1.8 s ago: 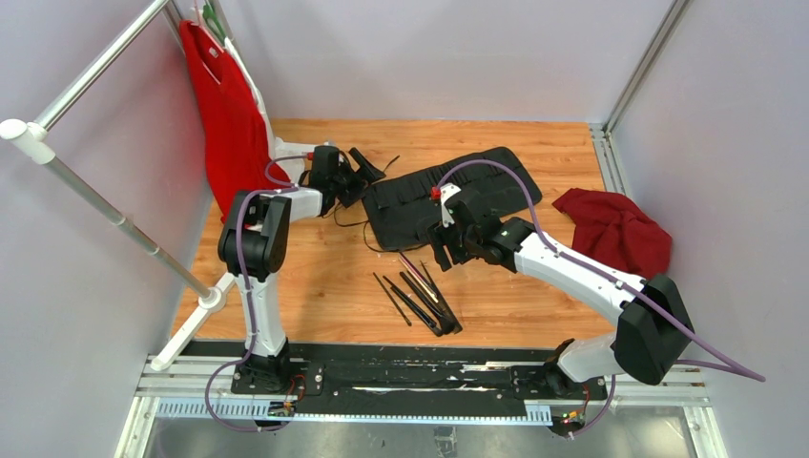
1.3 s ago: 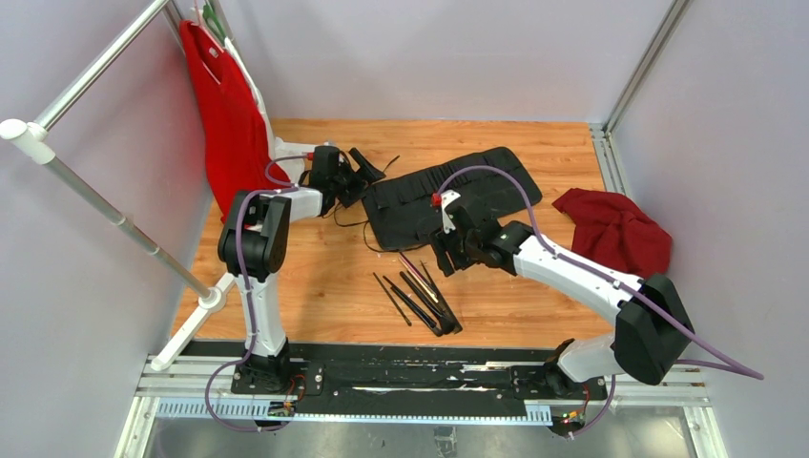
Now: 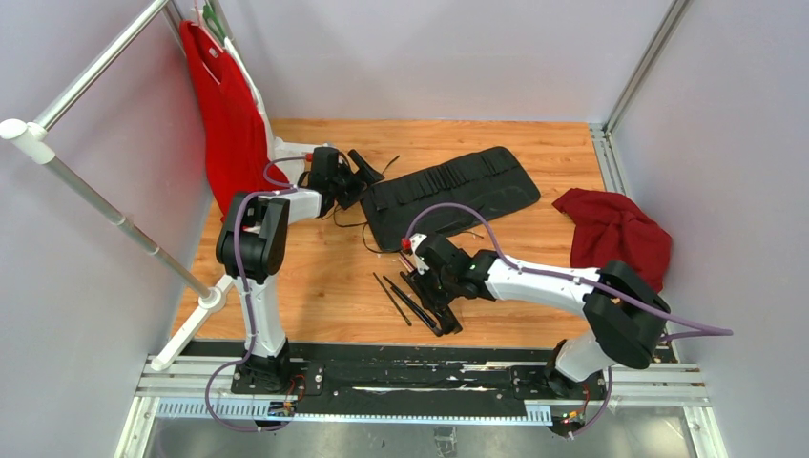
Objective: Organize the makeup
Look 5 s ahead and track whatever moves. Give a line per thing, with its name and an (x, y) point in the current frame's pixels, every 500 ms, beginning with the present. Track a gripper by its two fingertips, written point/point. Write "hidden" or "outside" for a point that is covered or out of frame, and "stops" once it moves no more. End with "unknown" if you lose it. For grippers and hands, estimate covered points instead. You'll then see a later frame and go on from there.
black round-headed powder brush: (429, 305) (429, 305) (428, 305) (427, 305) (426, 301) (422, 289) (415, 258) (408, 233) (404, 230) stops
robot's right gripper: (426, 304)/(434, 296) (428, 306)/(434, 300) (428, 308)/(434, 303) (428, 309)/(432, 306) (430, 307)/(433, 305) (427, 294)/(429, 292) (402, 254)/(405, 252) (410, 237)/(413, 235) (402, 242)/(405, 240) (396, 242)/(399, 242) (392, 240)/(395, 240)

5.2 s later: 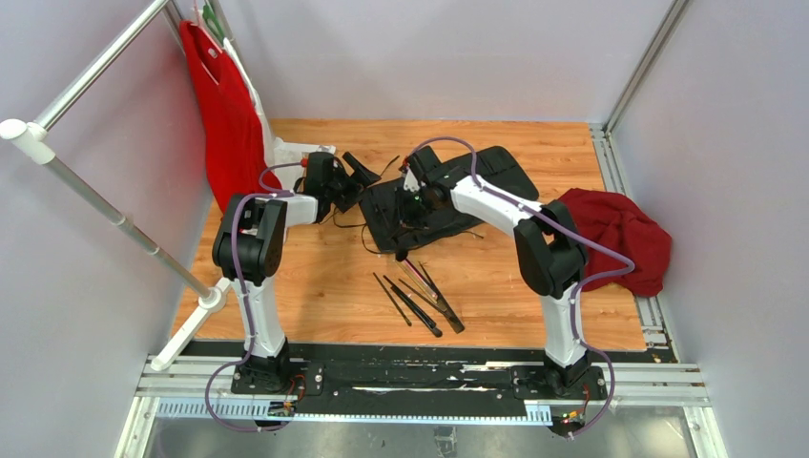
robot's right gripper: (390, 237)/(393, 238) (389, 241)/(392, 241) (391, 245)/(394, 245) (395, 245)/(398, 246) (393, 243)/(396, 244) (390, 241)/(393, 242) (385, 235)/(388, 236) (386, 227)/(388, 228) (383, 222)/(390, 225) (389, 225)/(403, 229) (414, 221)/(428, 220)

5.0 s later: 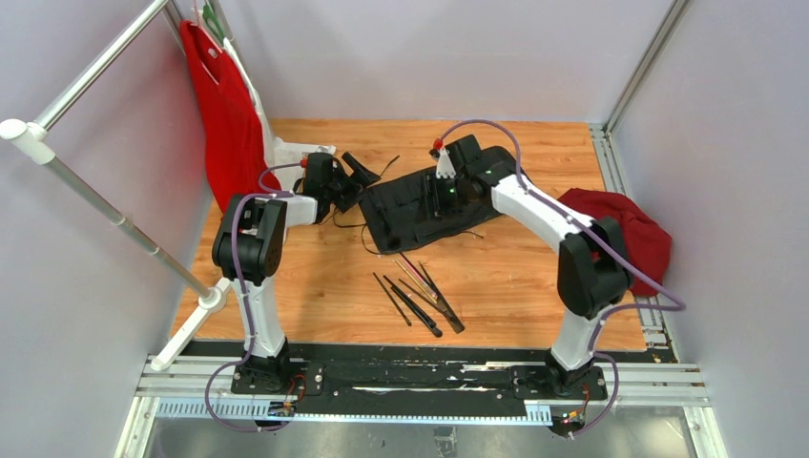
medium black makeup brush: (417, 311) (417, 311) (417, 311) (417, 311) (417, 311) (417, 311) (417, 311) (416, 312) (416, 312) (417, 310) (409, 286)
robot's right gripper: (416, 223)/(430, 222) (429, 282)/(441, 276) (419, 295)/(431, 288) (414, 309)/(422, 302) (410, 312)/(417, 306) (411, 313)/(417, 307) (414, 316)/(419, 311) (414, 318)/(420, 313) (415, 318)/(419, 314) (417, 316)/(418, 314) (411, 294)/(412, 293)

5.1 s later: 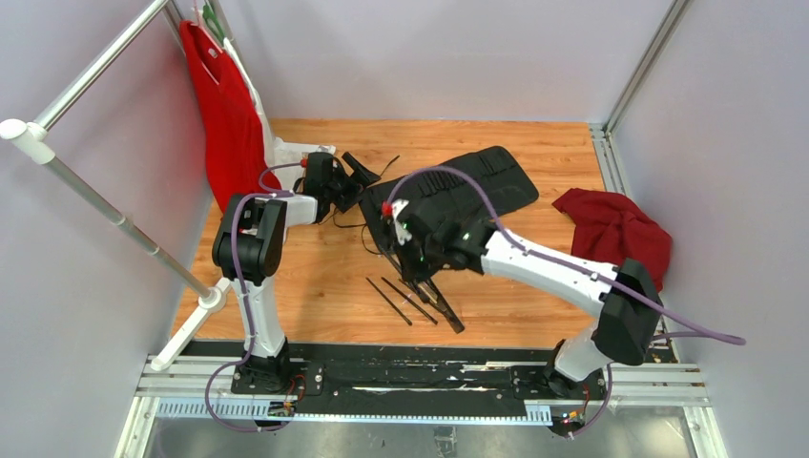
medium black makeup brush: (406, 277) (422, 222) (429, 206) (426, 209) (424, 212) stops
robot's right gripper: (407, 276)/(408, 275) (423, 224)/(425, 224) (408, 221)/(409, 222) (408, 226)/(409, 226) stops

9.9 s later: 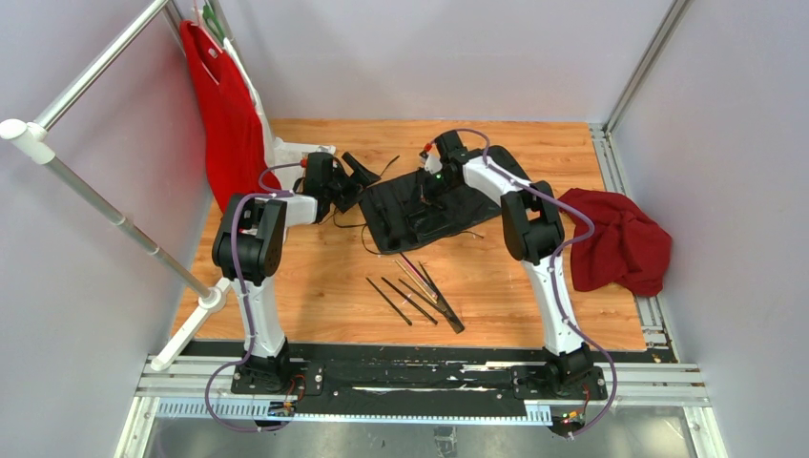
medium black makeup brush: (417, 206) (417, 206) (415, 209) (410, 216) (402, 219) stops
robot's left gripper: (361, 199)/(378, 179) (360, 199)/(378, 179) (360, 199)/(378, 179) (359, 201)/(376, 180) (346, 191)/(366, 170) (353, 178)/(373, 157) (374, 179)/(396, 161) (374, 193)/(395, 175) stops
robot's right gripper: (406, 215)/(407, 215) (406, 213)/(407, 213) (407, 212)/(410, 213) (416, 200)/(425, 204) (431, 191)/(440, 193) (437, 207)/(447, 209) (442, 214)/(453, 216) (444, 221)/(454, 223) (422, 259)/(433, 254) (417, 296)/(426, 287) (398, 310)/(404, 301)

